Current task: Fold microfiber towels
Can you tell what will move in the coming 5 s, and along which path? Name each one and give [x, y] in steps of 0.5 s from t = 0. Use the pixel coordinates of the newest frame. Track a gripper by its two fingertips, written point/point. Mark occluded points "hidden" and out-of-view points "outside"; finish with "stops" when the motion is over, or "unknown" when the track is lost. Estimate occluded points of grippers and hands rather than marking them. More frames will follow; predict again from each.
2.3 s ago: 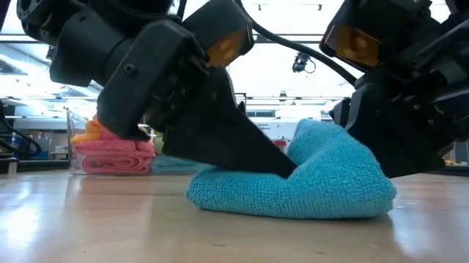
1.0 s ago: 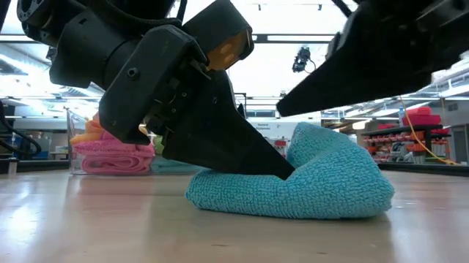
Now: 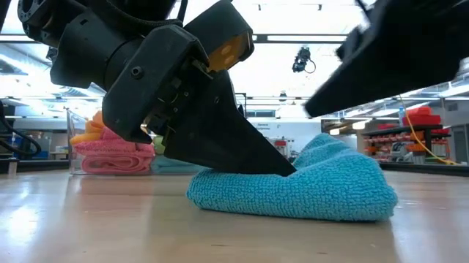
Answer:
blue microfiber towel: [302, 184] [298, 190] [301, 190] [304, 186] [304, 186] [304, 185] [303, 185] [301, 186] [300, 164] [300, 131] [297, 107]
robot's left gripper: [284, 172]/[291, 178] [283, 172]/[290, 178] [282, 174]/[289, 180] [282, 174]/[289, 180] [281, 175]/[288, 182] [281, 176]/[287, 183] [280, 176]/[287, 183] [280, 176]/[287, 183] [272, 119]/[253, 120] [272, 70]/[265, 92] [273, 83]/[274, 104]
robot's right gripper: [307, 113]/[305, 113] [321, 191]/[318, 188] [351, 185]/[347, 183] [386, 106]/[368, 106] [425, 127]/[331, 95] [410, 239]/[311, 148] [385, 217]/[315, 153] [360, 213]/[318, 177] [342, 200]/[333, 191] [334, 118]/[326, 115] [327, 88]/[321, 87]

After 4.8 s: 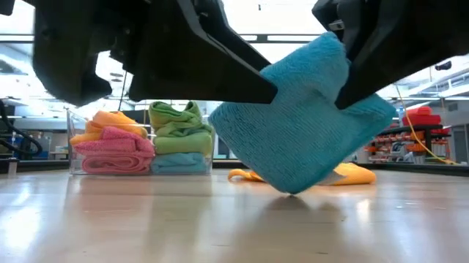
blue microfiber towel: [299, 115] [293, 95] [270, 96] [236, 77] [201, 59] [177, 58] [174, 88] [178, 110] [178, 116] [181, 109] [183, 105]
robot's left gripper: [274, 73]/[274, 92] [262, 58]/[262, 76] [200, 38]/[188, 40] [151, 71]/[139, 70] [132, 62]/[117, 57] [121, 48]/[107, 39] [93, 41]/[79, 32] [92, 40]/[81, 32] [91, 42]/[81, 36] stops
robot's right gripper: [334, 104]/[327, 102] [323, 82]/[317, 81] [295, 86]/[292, 84] [238, 66]/[238, 64] [203, 46]/[204, 44] [179, 52]/[180, 49] [189, 79]/[188, 76] [194, 117]/[193, 114] [187, 120]/[185, 112] [188, 102]/[186, 91] [182, 85]/[183, 77]

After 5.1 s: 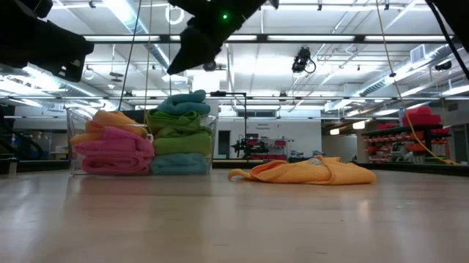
blue microfiber towel: [183, 104] [183, 104] [183, 104] [188, 119] [193, 123] [192, 119] [188, 111] [192, 118] [199, 126] [193, 111] [193, 111]
clear plastic bin of towels: [141, 142] [141, 142] [141, 142] [141, 142] [146, 142] [147, 142] [147, 142] [150, 142] stops
robot's left gripper: [90, 44]/[82, 38] [90, 54]/[80, 49] [89, 53]/[81, 48] [89, 53]/[82, 49] [89, 50]/[82, 46] [89, 50]/[82, 46] [89, 54]/[81, 50] stops
robot's right gripper: [173, 74]/[175, 68] [157, 56]/[161, 58] [163, 70]/[168, 73] [163, 115]/[169, 117] [172, 130]/[177, 131] [172, 128]/[177, 130] [159, 97]/[165, 100] [173, 131]/[178, 133] [177, 138]/[182, 139] [166, 106]/[171, 109] [164, 101]/[169, 104]

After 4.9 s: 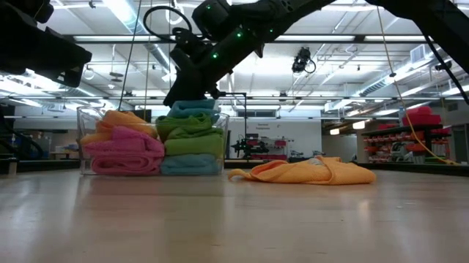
robot's left gripper: [88, 54]/[82, 50] [88, 54]/[82, 51] [86, 51]/[85, 51] [112, 61]/[110, 60] stops
robot's right gripper: [164, 101]/[169, 104] [166, 80]/[171, 83] [176, 64]/[178, 70] [211, 104]/[210, 106] [271, 139]/[268, 137] [271, 156]/[272, 152] [277, 162]/[278, 159] [285, 171]/[285, 168] [283, 169]/[283, 166] [285, 171]/[285, 169] [301, 180]/[301, 178]

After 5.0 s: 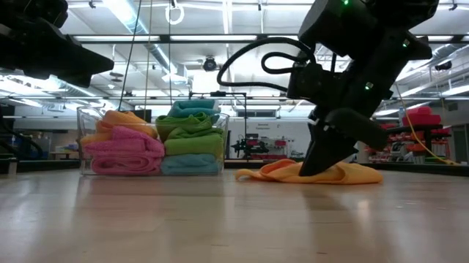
orange microfiber towel: [314, 172] [310, 172] [310, 172] [310, 172] [310, 172] [310, 172] [310, 172] [310, 172] [310, 169] [309, 161] [304, 149]
robot's right gripper: [301, 180]/[301, 178] [270, 160]/[271, 159] [275, 155]/[277, 148] [276, 157]/[278, 150] [292, 164]/[297, 155] [292, 163]/[297, 155] [278, 153]/[282, 145] [280, 170]/[283, 159] [281, 165]/[282, 163] [284, 151]/[284, 148] [284, 151]/[285, 149]

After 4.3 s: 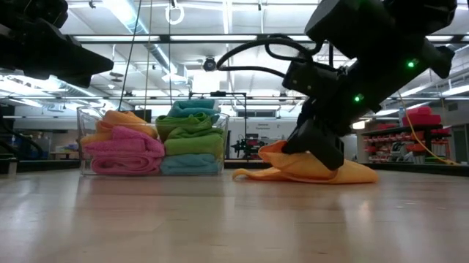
orange microfiber towel: [311, 166] [306, 154] [301, 141] [298, 133] [300, 139] [294, 127] [288, 80] [298, 40] [310, 33] [321, 43] [333, 55]
robot's left gripper: [111, 63]/[109, 61] [112, 63]/[109, 61] [112, 62]/[109, 61] [111, 62]/[109, 61] [111, 62]/[109, 61] [112, 63]/[109, 61] [111, 62]/[109, 61] [111, 63]/[109, 62] [111, 63]/[109, 61] [100, 61]/[97, 59] [100, 61]/[97, 59]
robot's right gripper: [283, 155]/[284, 152] [284, 151]/[284, 148] [277, 139]/[277, 136] [286, 64]/[287, 61] [275, 76]/[277, 73] [275, 84]/[276, 81] [267, 4]/outside outside outside outside outside

